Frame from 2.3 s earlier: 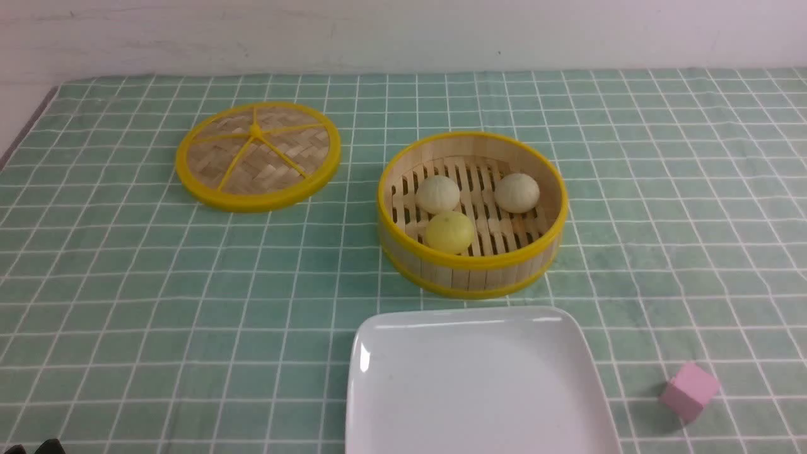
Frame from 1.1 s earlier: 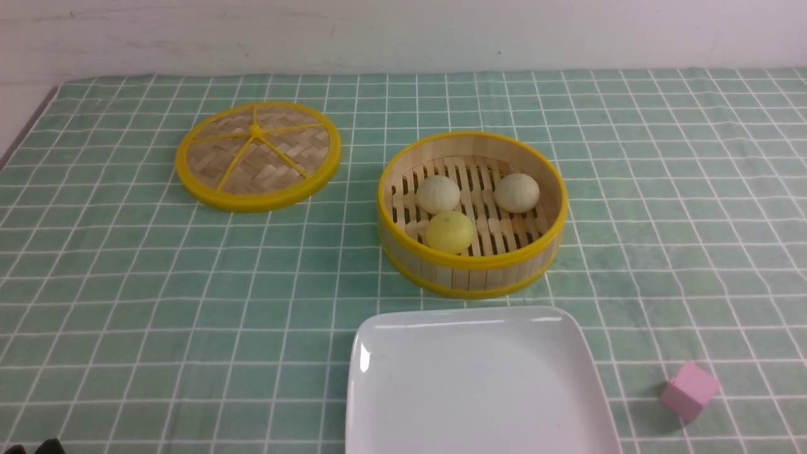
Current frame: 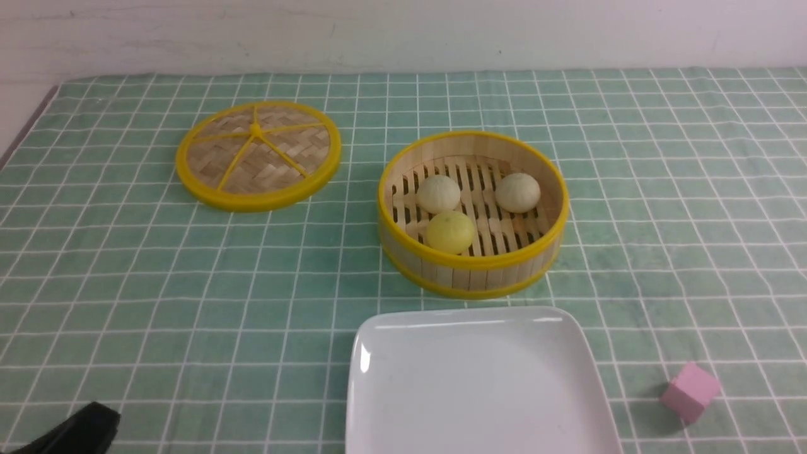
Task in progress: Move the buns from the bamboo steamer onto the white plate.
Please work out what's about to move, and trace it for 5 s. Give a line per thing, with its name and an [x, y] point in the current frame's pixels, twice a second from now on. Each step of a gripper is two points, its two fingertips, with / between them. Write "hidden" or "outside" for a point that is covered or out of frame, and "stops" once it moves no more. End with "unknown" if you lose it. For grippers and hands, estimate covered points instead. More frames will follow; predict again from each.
white bun: [517, 193] [517, 193] [517, 193] [517, 193] [517, 195] [547, 231] [545, 318] [528, 388] stops
robot's left gripper: [108, 433]/[110, 419] outside outside [209, 447]/[211, 446] [208, 447]/[212, 445] [206, 443]/[212, 440] [201, 426]/[209, 423] [199, 426]/[211, 422] [212, 329]/[215, 328] [406, 213]/[411, 213] [441, 207]/[469, 210]
robot's right gripper: outside outside [628, 389]/[629, 389] [530, 209]/[550, 203] [509, 197]/[529, 186] [546, 159]/[549, 158] [532, 366]/[536, 364] [520, 348]/[557, 331] [789, 335]/[789, 335] outside outside

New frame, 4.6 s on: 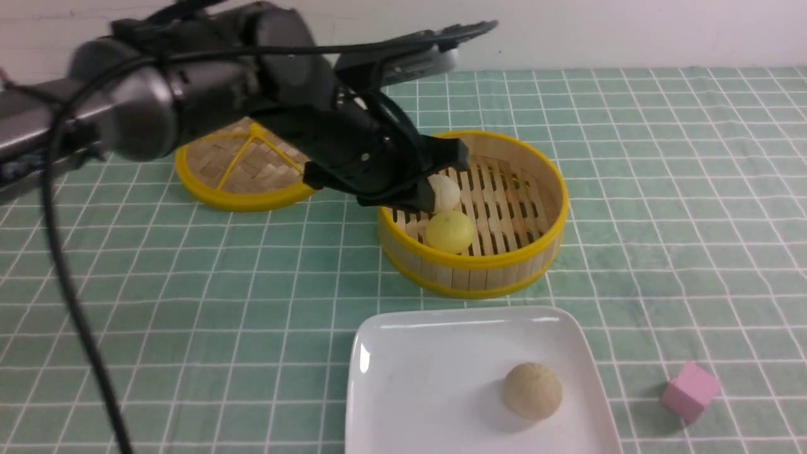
yellow bun: [450, 233] [450, 233] [425, 216] [362, 173] [362, 275] [386, 401] [385, 412] stops
white bun: [438, 194] hidden hidden [438, 194] [438, 194] [438, 194] [438, 194] [438, 194] [438, 222] [440, 290] [452, 375]
robot's left gripper: [424, 204]/[435, 203] [440, 220]/[467, 222] [447, 226]/[449, 226] [355, 80]/[358, 81] [366, 347]/[369, 348] [380, 390]/[395, 392] [417, 254]/[445, 256] [449, 163]/[464, 163] [437, 200]/[453, 201] [429, 125]/[433, 125] [454, 366]/[458, 367]

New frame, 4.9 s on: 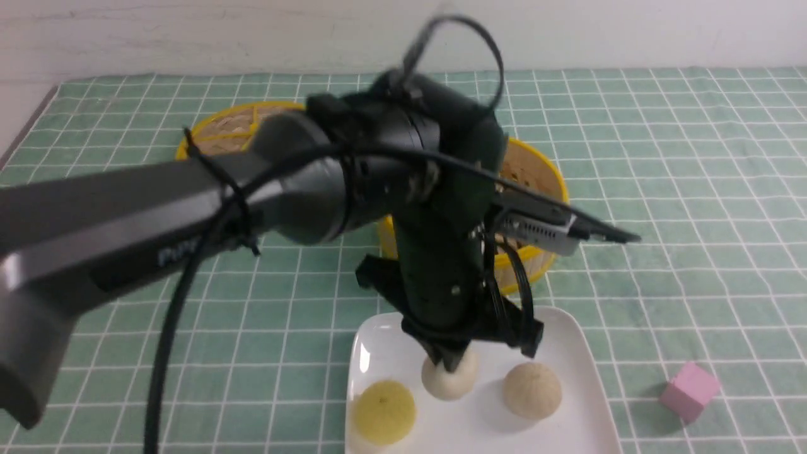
white bun: [450, 372] [462, 388] [464, 397] stops
robot's left gripper: [447, 355]/[451, 356] [450, 369]/[488, 380] [436, 282]/[487, 298] [442, 285]/[467, 293] [451, 285]/[451, 285] [438, 254]/[438, 254] [330, 132]/[331, 132] [118, 261]/[120, 261] [235, 370]/[237, 371] [223, 409]/[226, 410] [74, 401]/[80, 401]

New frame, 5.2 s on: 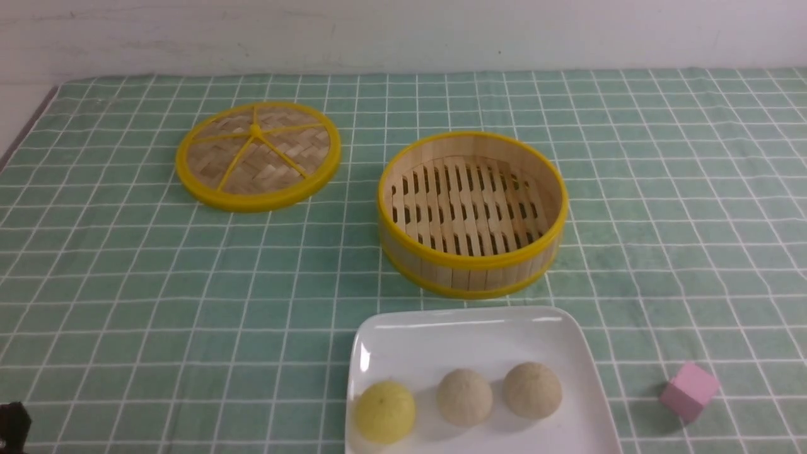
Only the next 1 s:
robot's left gripper: [17, 416]/[24, 415] outside outside

